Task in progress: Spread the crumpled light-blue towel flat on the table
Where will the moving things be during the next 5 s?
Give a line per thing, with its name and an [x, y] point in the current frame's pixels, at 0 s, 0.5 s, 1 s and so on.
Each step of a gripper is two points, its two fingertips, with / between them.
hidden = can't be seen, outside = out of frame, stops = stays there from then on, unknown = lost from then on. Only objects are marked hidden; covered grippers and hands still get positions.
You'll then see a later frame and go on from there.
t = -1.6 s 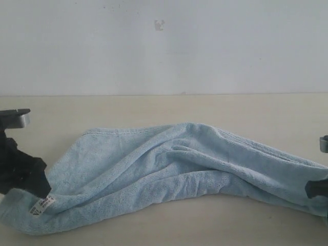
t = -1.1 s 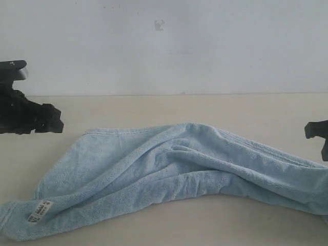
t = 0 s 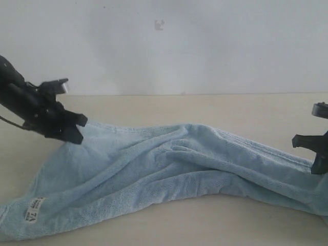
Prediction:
light-blue towel: [163, 173] [163, 175] [164, 177] [162, 175] [164, 146] [138, 157] [92, 206] [90, 202] [113, 185] [153, 153] [167, 131]
robot's left gripper: [80, 142]/[82, 142] [61, 112]/[63, 112] [63, 146]/[65, 146] [70, 139]/[72, 138] [60, 60]/[62, 60] outside [2, 74]/[5, 74] [8, 81]/[10, 81] [9, 83]/[12, 83] outside outside
robot's right gripper: [313, 175]/[313, 175] [313, 142]/[314, 142] [296, 159]/[315, 163] [304, 162]/[305, 162] [320, 84]/[320, 84] outside [244, 175]/[251, 172] outside outside [299, 126]/[300, 126] outside

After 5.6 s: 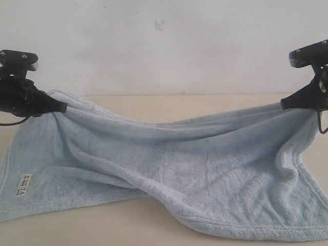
light-blue towel: [170, 163] [171, 164] [173, 165] [173, 166] [172, 166] [169, 167] [172, 174] [177, 183] [177, 183] [177, 183] [187, 184]
robot's left gripper: [49, 106]/[51, 107] [45, 95]/[74, 101] [75, 107]/[78, 107] [48, 186]/[50, 186] [49, 199]/[50, 200] [22, 206]/[24, 206] [14, 227]/[16, 227] [58, 218]/[60, 218] [48, 139]/[49, 139] [41, 145]/[57, 147] [38, 128]/[54, 129]
robot's right gripper: [315, 104]/[316, 104] [288, 90]/[305, 87] outside [317, 202]/[318, 202] [313, 219]/[313, 218] outside outside outside [310, 169]/[310, 169] [327, 178]/[327, 178] outside

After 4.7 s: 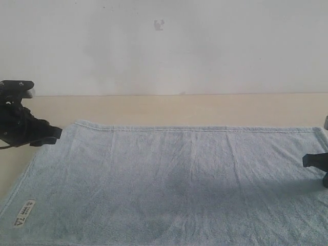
light-blue towel: [177, 183] [194, 184] [194, 184] [194, 184] [195, 184] [199, 184] [219, 184] [219, 184] [219, 184] [222, 188] [222, 189]
robot's left gripper: [40, 139]/[56, 140] [38, 126]/[55, 127] [39, 125]/[56, 126] [55, 145]/[69, 144] [76, 134]/[77, 134] [74, 134]/[75, 134] [73, 135]/[77, 135] [95, 142]/[111, 138] [112, 141]/[114, 141] [139, 184]/[141, 189] [136, 159]/[145, 178]
robot's right gripper: [326, 187]/[326, 187] outside outside outside outside outside outside [322, 131]/[322, 131] [270, 132]/[270, 132] stops

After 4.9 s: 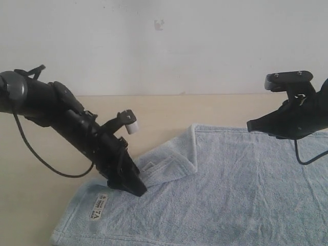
light-blue towel: [222, 189] [222, 189] [222, 189] [222, 187] [217, 186] [216, 187] [216, 187] [216, 187] [216, 187] [215, 184] [211, 183]
robot's left gripper: [139, 175]/[146, 193] [156, 137]/[167, 153] [157, 162]/[164, 173] [157, 135]/[158, 136] [125, 136]/[129, 138] [141, 127]/[159, 132] [137, 134]/[144, 137] [141, 130]/[149, 134] [137, 140]/[140, 142] [125, 109]/[127, 110] [94, 110]/[95, 110]

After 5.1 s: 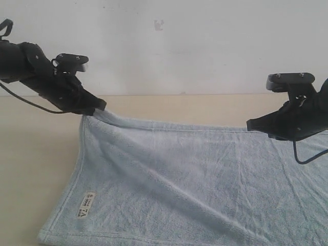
light-blue towel: [210, 182] [210, 184] [210, 183] [210, 182] [210, 181] [205, 178] [200, 175] [192, 174] stops
robot's left gripper: [91, 111]/[93, 112] [83, 109]/[108, 113] [121, 134]/[122, 134] [114, 125]/[115, 125] [101, 121]/[103, 121] [105, 121]/[106, 121] [95, 131]/[97, 131] [78, 88]/[79, 88] outside outside outside
robot's right gripper: [270, 135]/[270, 135] [282, 127]/[282, 127] outside outside outside outside outside outside [307, 105]/[307, 105] outside outside

